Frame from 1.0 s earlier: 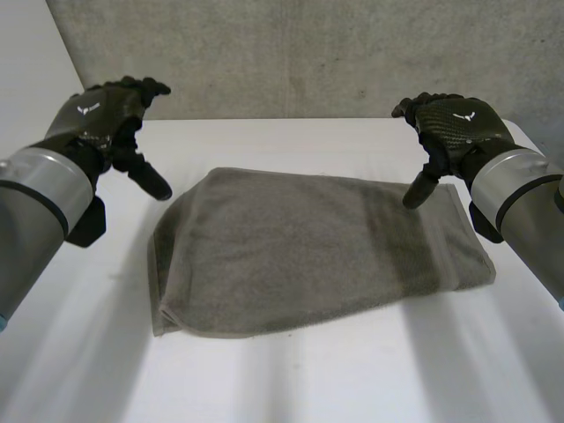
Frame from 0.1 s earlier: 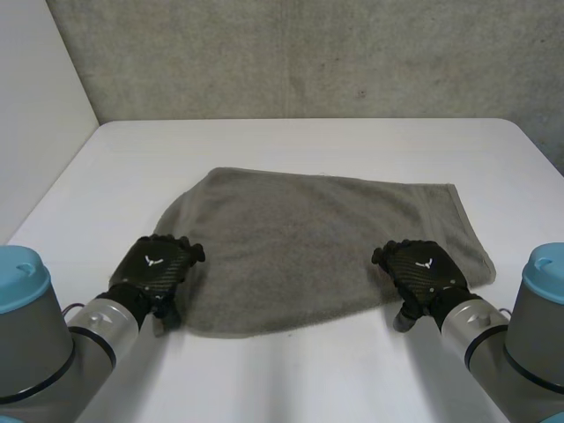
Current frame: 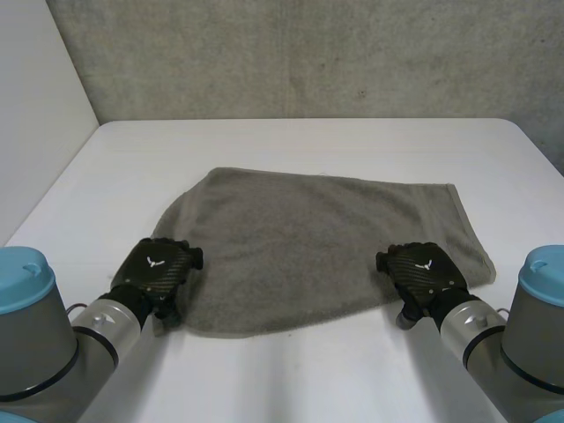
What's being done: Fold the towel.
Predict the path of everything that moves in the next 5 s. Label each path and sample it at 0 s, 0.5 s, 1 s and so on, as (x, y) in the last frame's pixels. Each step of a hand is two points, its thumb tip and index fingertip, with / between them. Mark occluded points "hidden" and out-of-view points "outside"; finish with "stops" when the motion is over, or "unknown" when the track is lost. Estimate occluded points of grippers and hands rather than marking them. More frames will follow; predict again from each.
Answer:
gray towel: (304, 247) (304, 247) (306, 249) (306, 249) (309, 248) (318, 248) (319, 219) (298, 116) (319, 225) (313, 225) (304, 220)
left robot hand: (172, 322)/(198, 266) (175, 322)/(194, 273) (175, 310)/(191, 281) (187, 336)/(217, 265) (189, 321)/(212, 267) (171, 296)/(184, 265) (159, 225)/(167, 207) (160, 122)/(167, 98) (167, 216)/(175, 199) (154, 196)/(171, 179) (151, 192)/(165, 176)
right robot hand: (403, 323)/(380, 269) (409, 292)/(395, 265) (426, 285)/(417, 259) (424, 289)/(414, 262) (427, 292)/(415, 265) (434, 297)/(419, 269) (432, 249)/(414, 220) (423, 128)/(407, 98) (418, 226)/(400, 200) (401, 295)/(374, 218) (405, 276)/(389, 225)

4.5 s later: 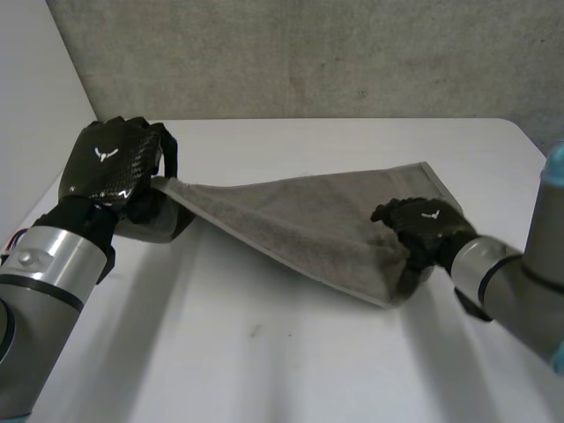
gray towel: (313, 225) (304, 220) (296, 214) (296, 168) (317, 232) (291, 122) (298, 200) (304, 219) (307, 208) (310, 212) (313, 237)
left robot hand: (154, 196)/(171, 179) (151, 192)/(165, 176) (149, 188)/(159, 174) (118, 134)/(128, 113) (154, 169)/(165, 151) (125, 112)/(136, 97) (136, 200)/(144, 187) (128, 223)/(136, 210) (111, 219)/(120, 205) (114, 216)/(123, 201) (145, 215)/(154, 199)
right robot hand: (401, 295)/(374, 218) (405, 276)/(389, 225) (410, 256)/(404, 232) (503, 125)/(497, 107) (468, 165)/(452, 150) (463, 91)/(449, 70) (432, 241)/(414, 222) (471, 250)/(456, 231) (529, 207)/(521, 187) (542, 188)/(535, 168) (488, 205)/(475, 188)

